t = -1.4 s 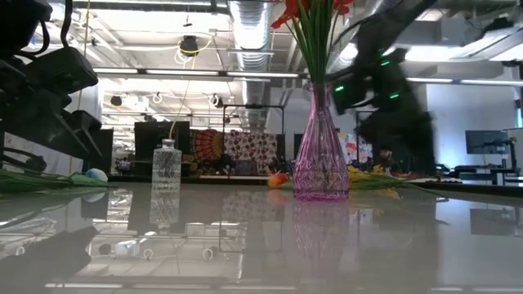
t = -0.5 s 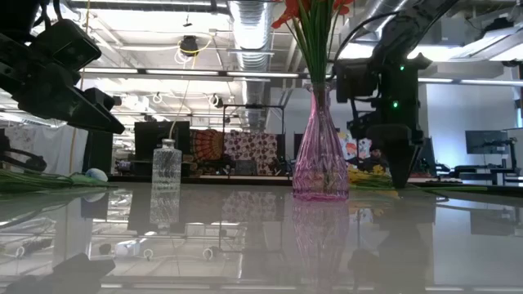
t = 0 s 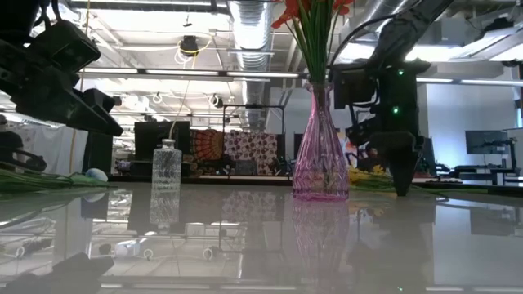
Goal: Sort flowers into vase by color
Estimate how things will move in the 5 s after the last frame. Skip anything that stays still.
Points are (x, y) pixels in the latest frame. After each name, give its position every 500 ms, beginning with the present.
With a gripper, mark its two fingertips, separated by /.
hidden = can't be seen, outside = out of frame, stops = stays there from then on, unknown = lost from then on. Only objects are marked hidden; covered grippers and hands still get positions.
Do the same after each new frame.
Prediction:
pink glass vase: (320, 149) (320, 149) (320, 149) (320, 149) (320, 149) (320, 149) (323, 149) (328, 150) stops
red flower bunch: (315, 53) (315, 53) (315, 53) (315, 53) (315, 53) (315, 53) (319, 54) (325, 55) (329, 56) stops
orange-red tulip: (391, 186) hidden hidden (398, 8) hidden hidden hidden hidden hidden hidden (419, 2)
robot's left gripper: (120, 132)/(107, 128) (119, 135)/(105, 132) (118, 135)/(105, 132) (120, 135)/(106, 132) (143, 60)/(130, 50) (155, 77)/(144, 65) (158, 89)/(148, 79) (159, 88)/(148, 78) (198, 51)/(189, 38) (263, 102)/(263, 92) (275, 89)/(277, 77)
robot's right gripper: (406, 198)/(406, 197) (367, 113)/(367, 113) (368, 54)/(368, 54) outside outside outside outside (309, 8)/(309, 8) outside outside outside

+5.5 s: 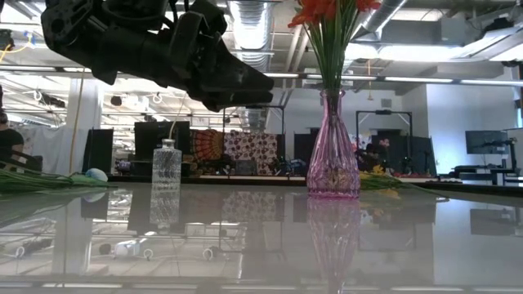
pink glass vase: (333, 150) (333, 150) (333, 150) (333, 150) (333, 150) (344, 150) (347, 150) stops
red flower bunch: (329, 56) (329, 56) (329, 56) (329, 56) (329, 56) (338, 56) (341, 56) (344, 55) stops
orange-red tulip: hidden hidden hidden (342, 6) (341, 20) (343, 45) (346, 57) (349, 63) stops
robot's left gripper: (273, 97)/(274, 87) (274, 97)/(274, 86) (274, 100)/(276, 89) (274, 101)/(277, 90) (274, 101)/(277, 91) (274, 102)/(277, 91) (273, 104)/(276, 93) (274, 105)/(275, 93) (268, 120)/(268, 110) (255, 131)/(255, 128) (240, 126)/(243, 128)
robot's right gripper: outside (391, 9)/(391, 9) (366, 24)/(366, 24) (349, 14)/(349, 14) (344, 38)/(344, 38) (343, 69)/(343, 69) (344, 88)/(345, 89) (345, 83)/(348, 86) (371, 74)/(373, 82) (391, 142)/(400, 147) (400, 182)/(411, 181)

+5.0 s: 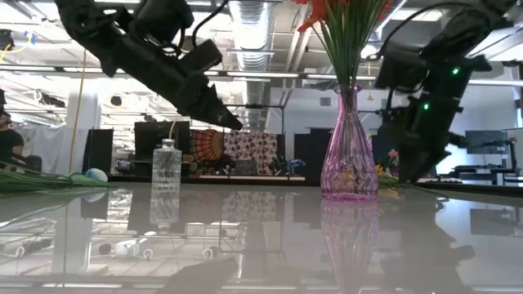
yellow flower bunch: (376, 180) (376, 180) (281, 75) (272, 63) (265, 54) (260, 47) (250, 46) (235, 47) (205, 51) (174, 54) (173, 70)
robot's left gripper: (240, 126)/(243, 128) (237, 133)/(239, 129) (249, 95)/(251, 80) (273, 86)/(278, 71) (279, 80)/(285, 66) (280, 70)/(285, 56) (283, 64)/(283, 63) (253, 74)/(253, 73) (183, 68)/(183, 68) (177, 85)/(177, 84) (180, 102)/(181, 102)
robot's right gripper: (400, 182)/(411, 181) (400, 194)/(405, 193) (300, 101)/(301, 102) (287, 93)/(288, 95) (284, 86)/(284, 87) (281, 81)/(281, 82) (281, 82)/(282, 85) (305, 98)/(307, 105) (304, 110)/(306, 117) stops

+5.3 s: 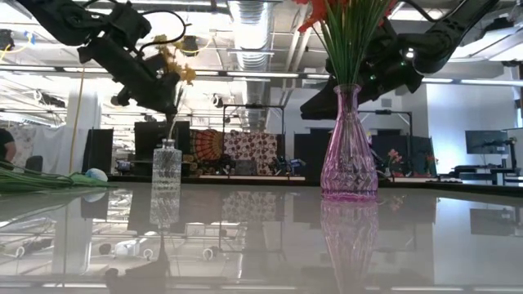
yellow flower bunch: (173, 87) (179, 113) (184, 111) stops
yellow flower bunch: (16, 181) (16, 181) (16, 181) (16, 181) (16, 181) (16, 181) (16, 181) (37, 162) (72, 131) (173, 8) (163, 34)
robot's left gripper: (173, 112)/(176, 112) (153, 111)/(163, 109) (108, 115)/(112, 103) (66, 138)/(59, 126) (81, 142)/(58, 130) (129, 132)/(96, 136) (91, 165)/(55, 161) (80, 193)/(48, 187) (92, 163)/(91, 163) (175, 31)/(175, 31) (167, 64)/(167, 64)
robot's right gripper: (301, 109)/(302, 117) (301, 109)/(302, 117) (299, 106)/(299, 114) (298, 99)/(295, 108) (298, 94)/(293, 104) (302, 104)/(299, 113) (313, 105)/(309, 114) (322, 116)/(317, 125) (327, 121)/(321, 130) (328, 122)/(322, 131) (332, 120)/(325, 132)

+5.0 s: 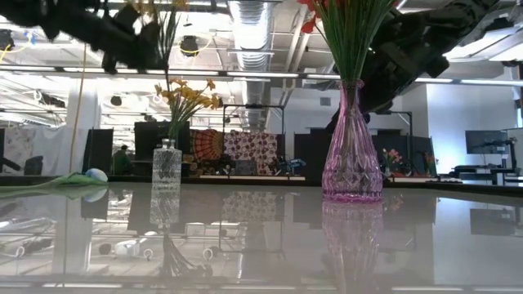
yellow flower bunch: (163, 34) (161, 54) (159, 74) (163, 92) (168, 97) (172, 98) stops
white tulip: (64, 183) (64, 183) (64, 183) (64, 183) (64, 183) (64, 183) (64, 183) (64, 183) (65, 182) (71, 182) (83, 166)
robot's left gripper: (167, 64)/(167, 64) (157, 90)/(157, 90) (165, 104)/(165, 104) (164, 128)/(164, 128) (166, 133)/(172, 133) (150, 133)/(159, 131) (107, 159)/(118, 151) (62, 163)/(75, 162) (60, 182)/(74, 185) (56, 186)/(63, 189) (61, 178)/(61, 178)
robot's right gripper: (332, 120)/(325, 132) (333, 124)/(327, 135) (332, 125)/(327, 135) (333, 125)/(327, 136) (333, 126)/(328, 136) (339, 131)/(333, 142) (339, 131)/(332, 141) (336, 128)/(330, 138) (336, 128)/(330, 138) (340, 130)/(333, 140) (341, 131)/(334, 141)

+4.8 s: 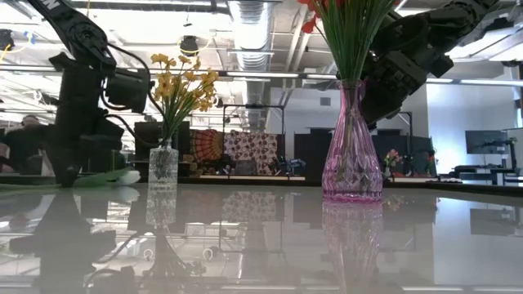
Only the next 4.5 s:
white tulip: (80, 182) (88, 143) (112, 73) (132, 47) (145, 63) (149, 68) (152, 79) (156, 92) (159, 104) (158, 111)
robot's left gripper: (59, 187)/(59, 187) (90, 145)/(91, 145) (121, 66)/(121, 66) (133, 39)/(133, 39) (144, 55)/(144, 55) (147, 59)/(147, 59) (152, 67)/(152, 67) (161, 83)/(161, 83) (160, 101)/(160, 101) (159, 112)/(160, 112)
robot's right gripper: (341, 131)/(334, 141) (341, 131)/(334, 141) (340, 130)/(333, 141) (334, 125)/(328, 136) (334, 124)/(328, 136) (334, 124)/(328, 136) (334, 125)/(328, 135) (335, 125)/(329, 136) (335, 126)/(329, 137) (352, 136)/(345, 146)

